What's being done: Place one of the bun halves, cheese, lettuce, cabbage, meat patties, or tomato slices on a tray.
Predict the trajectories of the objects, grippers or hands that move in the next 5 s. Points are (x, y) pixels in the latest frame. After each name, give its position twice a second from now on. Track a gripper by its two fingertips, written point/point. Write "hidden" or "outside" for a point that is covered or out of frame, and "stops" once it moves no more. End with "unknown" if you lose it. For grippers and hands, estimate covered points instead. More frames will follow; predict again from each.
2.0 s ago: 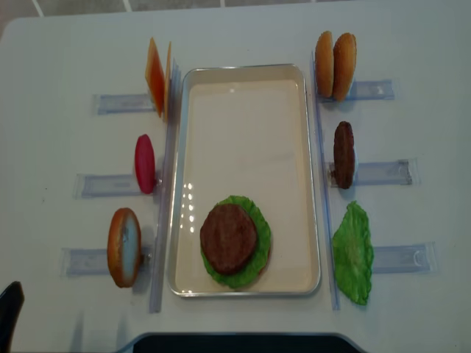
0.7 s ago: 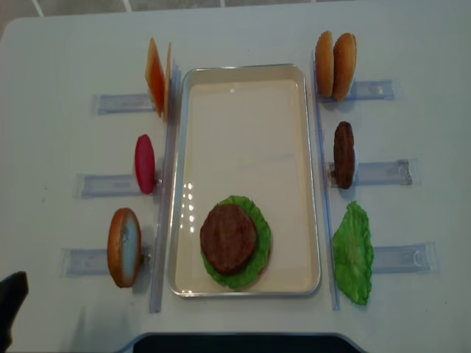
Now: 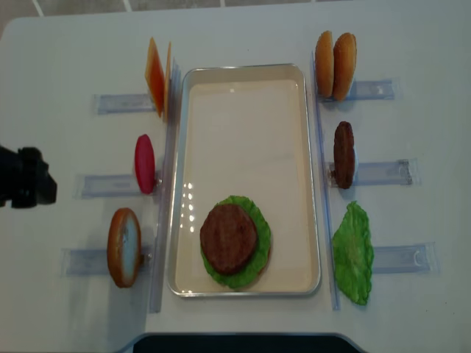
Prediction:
orange cheese slice: (167, 82) (167, 82) (167, 82) (167, 82) (167, 82) (167, 82) (167, 82) (168, 82) (180, 63) (193, 45) (206, 27)
black robot gripper: (54, 201)/(2, 205) (77, 130)/(32, 135) (99, 70)/(60, 75) (126, 51)/(89, 57) (163, 54)/(125, 58) (185, 58)/(147, 62) (187, 69)/(151, 71) (188, 82)/(155, 82) (193, 63)/(169, 63) (198, 45)/(183, 45) (202, 26)/(197, 26)

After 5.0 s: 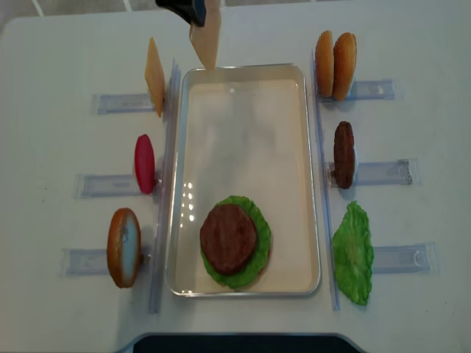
orange cheese slice: (206, 27) (218, 110) (226, 175) (230, 213) (231, 229) (233, 238) (232, 239) (231, 238) (225, 240) stops
black robot gripper: (202, 26)/(197, 26) (209, 112)/(206, 114) (215, 179)/(212, 183) (219, 217)/(216, 221) (222, 231)/(218, 235) (224, 237)/(220, 241) (224, 239)/(220, 243) (222, 238)/(217, 242) (221, 240)/(197, 239) (193, 205)/(170, 214) (148, 178)/(129, 195)

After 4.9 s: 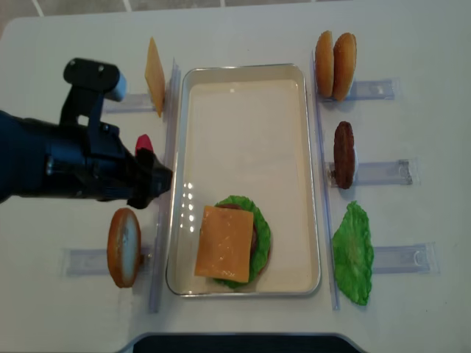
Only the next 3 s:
black robot gripper: (171, 179)/(149, 196) (72, 177)/(62, 195) (52, 207)/(43, 227) (41, 273)/(22, 286) (19, 275)/(0, 287) (7, 279)/(0, 288) (7, 279)/(0, 288)

